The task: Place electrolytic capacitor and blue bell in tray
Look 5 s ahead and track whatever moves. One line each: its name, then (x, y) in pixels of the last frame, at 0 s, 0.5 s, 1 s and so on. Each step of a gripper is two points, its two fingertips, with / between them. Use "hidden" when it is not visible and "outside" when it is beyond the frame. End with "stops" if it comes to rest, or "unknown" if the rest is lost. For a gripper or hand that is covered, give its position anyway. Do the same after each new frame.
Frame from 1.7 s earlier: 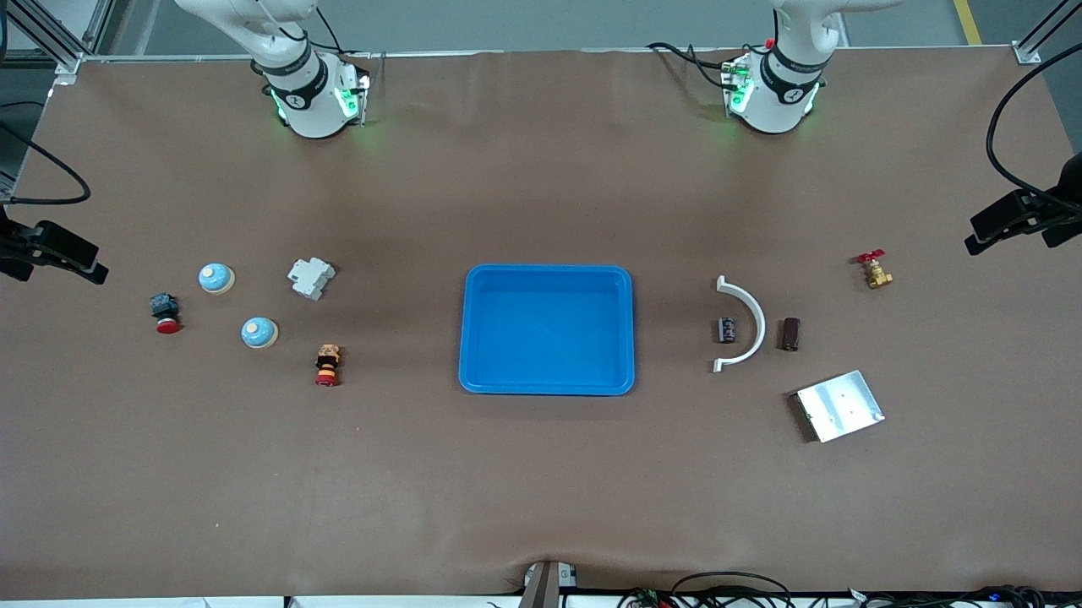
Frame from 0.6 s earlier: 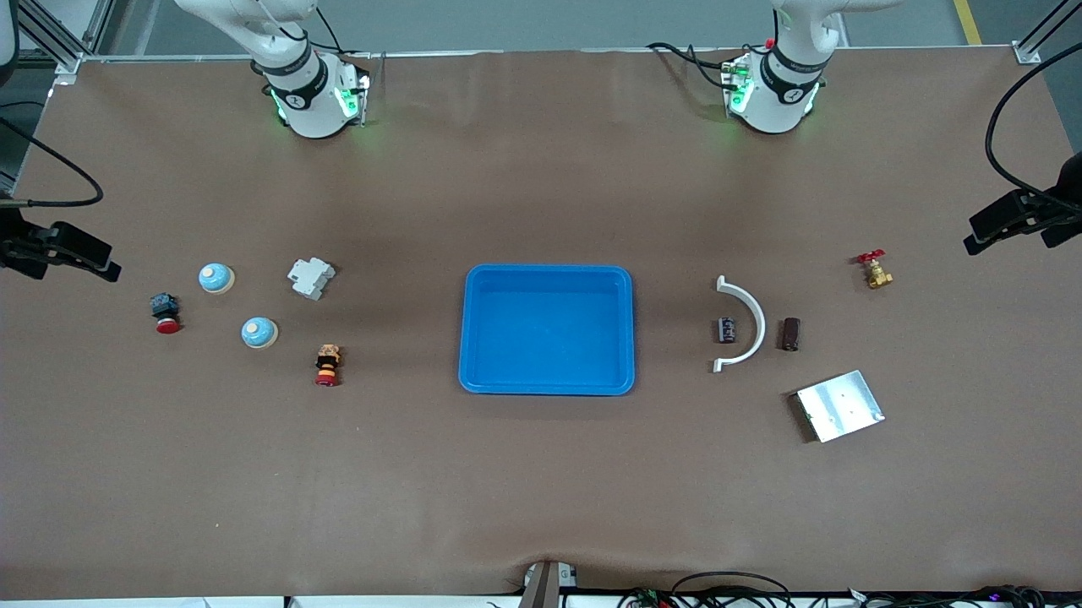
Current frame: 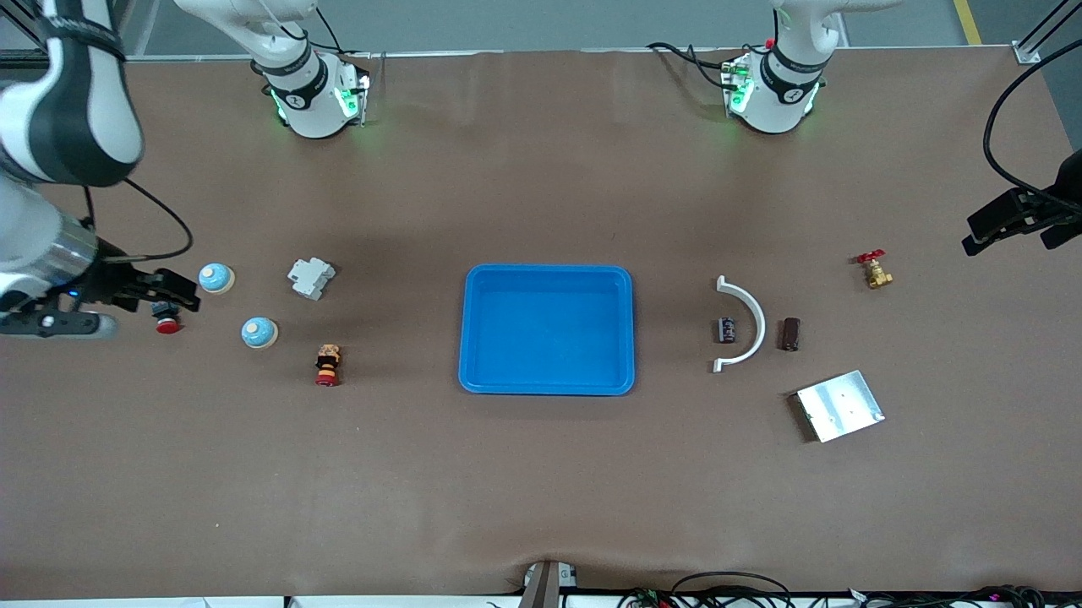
light blue bell: (259, 333) (259, 333) (259, 333) (259, 333) (259, 333) (261, 333) (264, 333) (263, 331) (280, 328) (345, 311) (422, 276)
robot's left gripper: (969, 250)/(1041, 244) (968, 252)/(1041, 245) (971, 254)/(1043, 247) (978, 255)/(1052, 247) (956, 261)/(1026, 252) (953, 267)/(1015, 255) (927, 289)/(986, 277) (882, 319)/(937, 310) (841, 328)/(893, 321) (829, 321)/(880, 320) (819, 330)/(868, 330)
robot's right gripper: (138, 306)/(195, 306) (202, 317)/(251, 316) (222, 326)/(268, 323) (227, 336)/(271, 331) (234, 335)/(277, 329) (239, 332)/(281, 326) (247, 333)/(276, 327) (246, 329)/(275, 324) (251, 328)/(281, 325) (331, 305)/(361, 309) (413, 265)/(445, 275)

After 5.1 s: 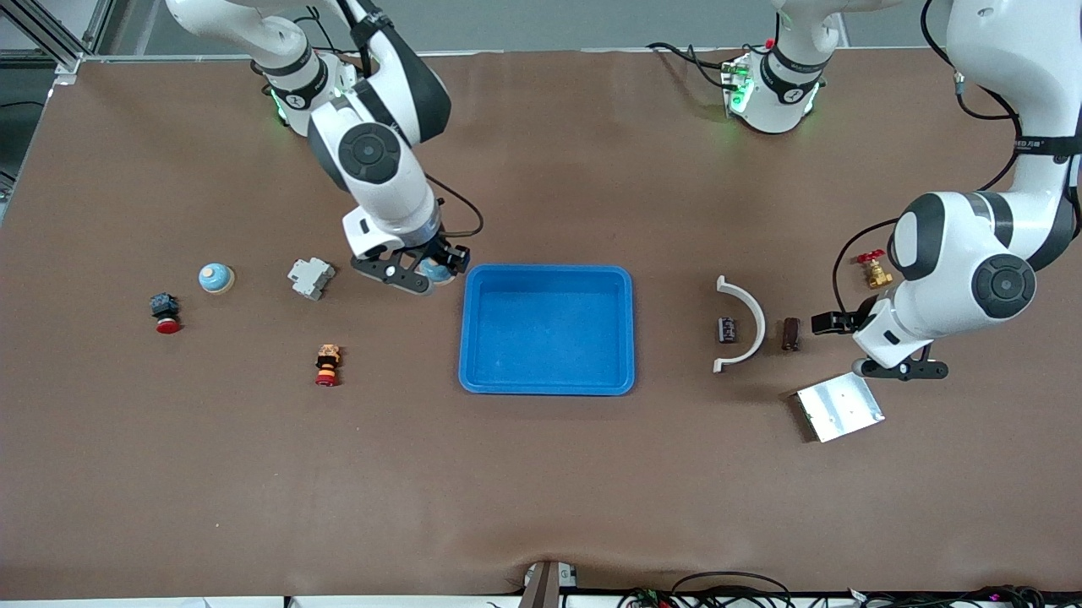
light blue bell: (438, 269) (476, 273) (506, 283) (519, 295) (519, 298) stops
dark brown electrolytic capacitor: (790, 334) (790, 334) (790, 334) (790, 334) (790, 334) (790, 334) (790, 334) (790, 335) (791, 343) (734, 340) (653, 328)
robot's left gripper: (819, 330)/(867, 331) (811, 343)/(858, 345) (793, 336)/(839, 340) (780, 326)/(825, 334) (775, 325)/(818, 333) (775, 327)/(816, 334) (787, 332)/(800, 334) (787, 334)/(801, 336) (786, 342)/(801, 343) (716, 340)/(732, 337) (622, 323)/(635, 317)
robot's right gripper: (424, 259)/(454, 269) (467, 260)/(495, 273) (492, 272)/(517, 285) (505, 289)/(530, 303) (507, 296)/(532, 309) (507, 296)/(535, 311) (499, 294)/(537, 315) (443, 310)/(487, 329) (330, 330)/(383, 338) (218, 323)/(274, 324) (149, 318)/(203, 310)

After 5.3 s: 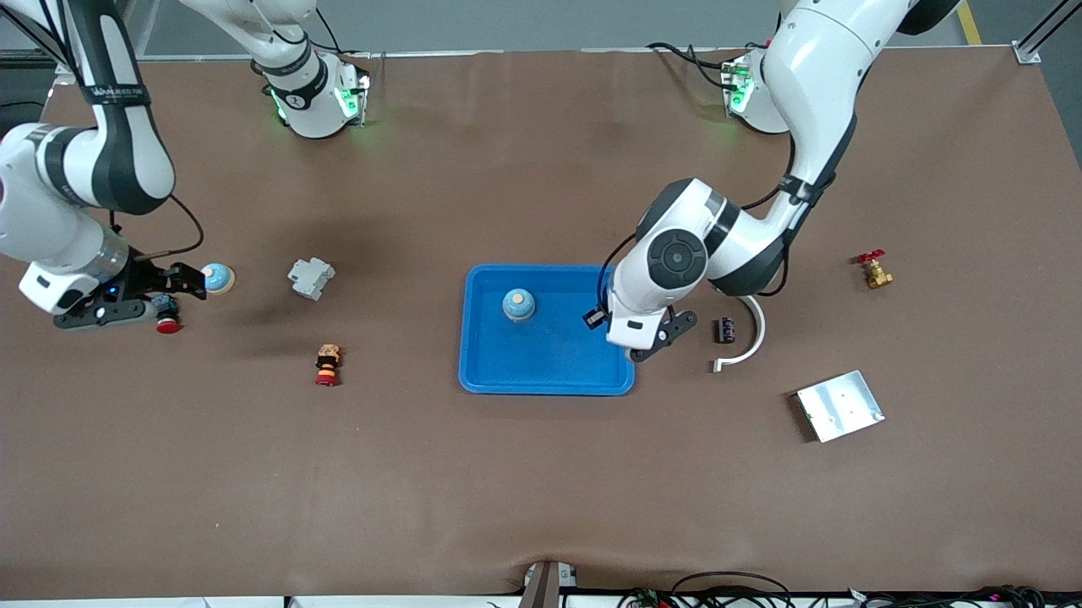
light blue bell: (216, 277) (216, 277) (216, 277) (216, 277) (216, 277) (217, 278) (222, 279) (236, 282) (266, 281) (315, 274) (366, 280)
robot's left gripper: (599, 316)/(611, 307) (582, 309)/(592, 299) (585, 308)/(595, 298) (584, 306)/(593, 296) (581, 311)/(598, 293) (575, 323)/(606, 290) (604, 299)/(646, 272) (670, 305)/(720, 286) (756, 295)/(810, 286) (751, 307)/(802, 304) (717, 319)/(764, 320)
robot's right gripper: (152, 302)/(202, 294) (157, 287)/(204, 278) (161, 284)/(205, 276) (178, 283)/(221, 276) (190, 282)/(232, 275) (194, 282)/(234, 276) (204, 282)/(231, 278) (210, 285)/(238, 280) (241, 283)/(269, 279) (287, 273)/(317, 274) (356, 274)/(386, 280)

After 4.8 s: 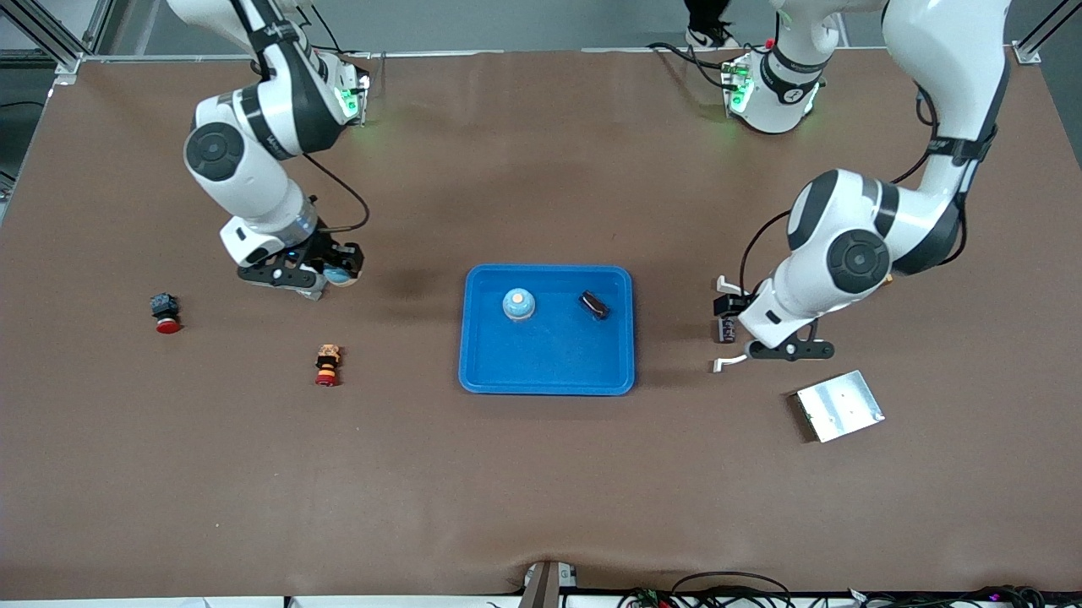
light blue bell: (340, 270) (393, 289) (447, 308) (488, 324) (504, 331) (519, 338) stops
black electrolytic capacitor: (725, 329) (725, 329) (725, 329) (725, 329) (725, 329) (725, 330) (723, 331) (717, 336) (696, 343) (671, 350) (641, 353)
robot's left gripper: (725, 314)/(774, 314) (711, 323)/(757, 323) (704, 327)/(748, 328) (698, 331)/(741, 331) (698, 333)/(740, 333) (708, 335)/(730, 335) (711, 336)/(727, 335) (710, 341)/(725, 339) (695, 352)/(709, 345) (660, 356)/(673, 346) (631, 356)/(641, 343)
robot's right gripper: (323, 270)/(353, 273) (395, 286)/(426, 294) (440, 307)/(469, 316) (478, 319)/(505, 330) (489, 331)/(515, 344) (500, 333)/(524, 347) (503, 334)/(527, 349) (506, 334)/(530, 349) (507, 334)/(531, 350) (507, 334)/(532, 350) (491, 328)/(529, 352)

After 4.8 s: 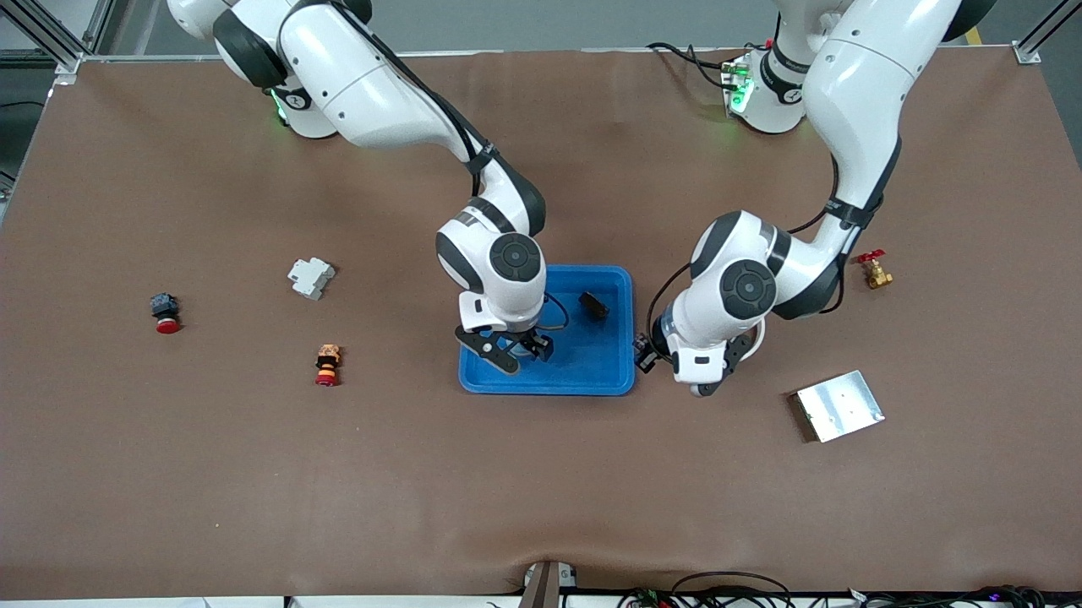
black electrolytic capacitor: (651, 353) (622, 353) (606, 353) stops
robot's left gripper: (642, 358)/(653, 345) (611, 355)/(621, 343) (598, 363)/(608, 350) (594, 363)/(605, 351) (595, 363)/(605, 352) (586, 374)/(613, 344) (585, 384)/(613, 351) (630, 374)/(662, 338) (713, 341)/(757, 309) (799, 279)/(852, 262) (855, 227)/(912, 222)
robot's right gripper: (497, 331)/(534, 355) (475, 331)/(518, 354) (395, 357)/(446, 372) (285, 363)/(342, 369) (173, 355)/(234, 360) (119, 337)/(181, 339) (79, 306)/(145, 306) (42, 266)/(113, 268) (30, 260)/(101, 263) (27, 260)/(99, 262) (47, 257)/(114, 256)

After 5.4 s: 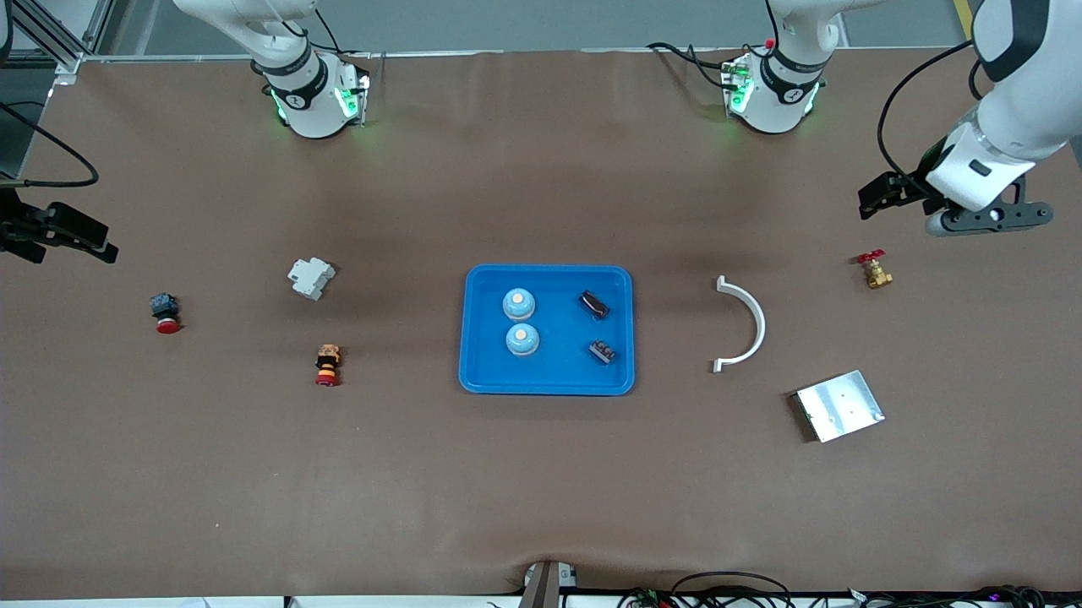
robot's left gripper: (865, 215)/(924, 210) (913, 225)/(976, 219) (947, 259)/(1014, 254) (954, 275)/(1020, 269) (948, 281)/(1013, 276) (952, 283)/(1018, 276) (953, 283)/(1019, 277) (953, 285)/(1020, 279) (959, 287)/(1027, 280) (961, 287)/(1028, 280) (938, 267)/(1005, 263)

